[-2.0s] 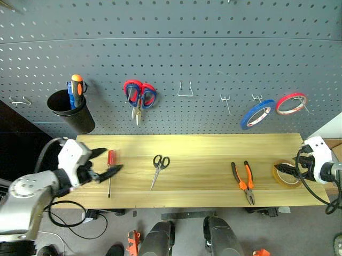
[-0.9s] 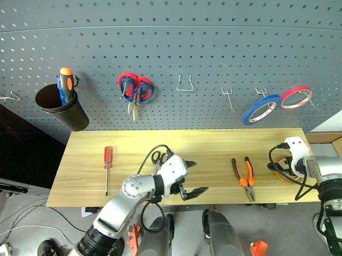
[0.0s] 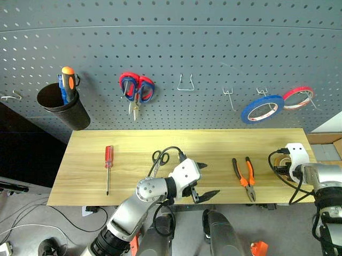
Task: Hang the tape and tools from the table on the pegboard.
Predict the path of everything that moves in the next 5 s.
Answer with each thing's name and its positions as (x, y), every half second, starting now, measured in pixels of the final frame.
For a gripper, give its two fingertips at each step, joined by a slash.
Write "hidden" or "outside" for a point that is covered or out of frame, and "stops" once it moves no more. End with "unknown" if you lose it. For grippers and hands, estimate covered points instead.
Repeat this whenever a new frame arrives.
yellow tape roll: (288, 169) (265, 134) (229, 110) (211, 104) (214, 110) (218, 110) (216, 108) (215, 107) (217, 106) (223, 111) (223, 111)
orange and black pliers: (245, 178) (237, 172) (237, 172) (237, 172) (236, 171) (238, 172) (238, 171) (239, 170) (216, 128) (190, 70) (175, 54)
small black scissors: (158, 165) (150, 166) (151, 166) (151, 166) (150, 166) (152, 165) (152, 164) (151, 163) (151, 162) (155, 163) (155, 164)
red-handled screwdriver: (108, 167) (101, 172) (101, 171) (102, 170) (101, 171) (102, 169) (101, 168) (101, 168) (100, 168) (105, 167) (105, 167)
left gripper: (208, 165)/(220, 190) (186, 137)/(202, 157) (168, 130)/(186, 148) (163, 131)/(181, 148) (164, 135)/(182, 152) (168, 152)/(184, 172) (174, 172)/(187, 197) (174, 173)/(188, 198) (151, 138)/(170, 156) (138, 115)/(163, 131) (134, 115)/(161, 129)
right gripper: (274, 169)/(285, 165) (249, 145)/(258, 142) (214, 124)/(222, 119) (197, 118)/(204, 113) (192, 131)/(209, 121) (209, 153)/(228, 143) (227, 173)/(246, 167) (234, 175)/(246, 172) (211, 136)/(223, 128) (182, 85)/(200, 69) (166, 69)/(187, 52)

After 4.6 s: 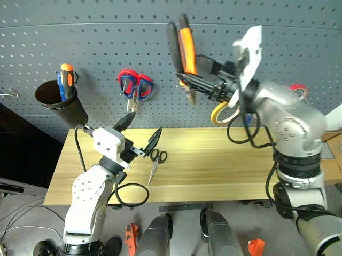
yellow tape roll: (225, 112) (223, 111) (225, 109) (226, 108) (229, 106) (236, 101) (224, 102) (219, 103) (217, 103) (220, 103) (223, 103)
orange and black pliers: (184, 59) (175, 54) (171, 51) (174, 56) (179, 64) (183, 70) stops
left gripper: (136, 111)/(162, 127) (134, 116)/(160, 129) (130, 120)/(156, 133) (127, 125)/(153, 138) (125, 133)/(149, 145) (126, 147)/(148, 157) (135, 166)/(157, 173) (143, 172)/(162, 176) (148, 169)/(167, 171) (153, 168)/(159, 169) (154, 170)/(157, 171)
right gripper: (176, 74)/(196, 57) (165, 68)/(186, 51) (162, 62)/(182, 46) (167, 71)/(188, 56) (177, 90)/(196, 74) (188, 119)/(208, 103) (181, 180)/(189, 157) (179, 184)/(187, 161) (180, 185)/(188, 162) (180, 184)/(188, 161) (180, 181)/(188, 159)

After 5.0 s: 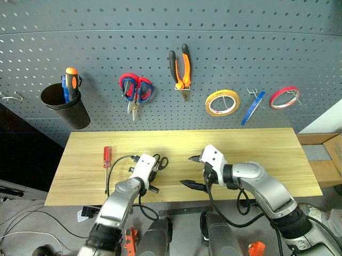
yellow tape roll: (223, 103) (225, 103) (226, 103) (225, 103) (225, 104) (225, 105) (224, 105) (223, 105) (223, 105) (229, 110) (228, 112)
orange and black pliers: (181, 72) (186, 72) (189, 72) (188, 73) (187, 74) (188, 75) (187, 74) (185, 74) (186, 74) (195, 81) (194, 84)
small black scissors: (157, 168) (147, 127) (137, 104) (138, 101) (139, 99) (139, 99) (138, 99) (137, 100) (138, 99) (147, 101) (148, 103)
red-handled screwdriver: (107, 167) (109, 166) (111, 165) (111, 166) (110, 166) (111, 165) (110, 166) (109, 166) (101, 148) (88, 96) (42, 36)
left gripper: (154, 170)/(157, 171) (144, 133)/(148, 135) (135, 112)/(139, 115) (136, 107)/(141, 109) (127, 113)/(136, 114) (102, 140)/(121, 141) (95, 161)/(117, 162) (103, 164)/(116, 164) (99, 146)/(106, 146) (83, 100)/(96, 100) (34, 34)/(51, 36)
right gripper: (180, 181)/(188, 159) (168, 162)/(177, 136) (158, 131)/(171, 103) (158, 130)/(171, 103) (157, 138)/(169, 111) (159, 159)/(168, 133) (162, 171)/(169, 146) (166, 174)/(173, 149) (162, 166)/(168, 137) (154, 155)/(159, 123) (150, 136)/(156, 105)

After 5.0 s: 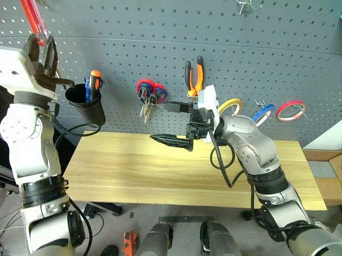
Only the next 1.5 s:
orange and black pliers: (194, 84) (190, 85) (187, 85) (189, 87)
small black scissors: (148, 103) (144, 103) (141, 105) (144, 108)
red-handled screwdriver: (42, 36) (61, 69) (70, 89) (79, 96)
left gripper: (34, 34)/(51, 36) (56, 72)/(69, 72) (70, 117)/(94, 120) (92, 144)/(117, 147)
right gripper: (150, 136)/(156, 105) (150, 133)/(158, 103) (156, 140)/(164, 111) (180, 151)/(192, 131)

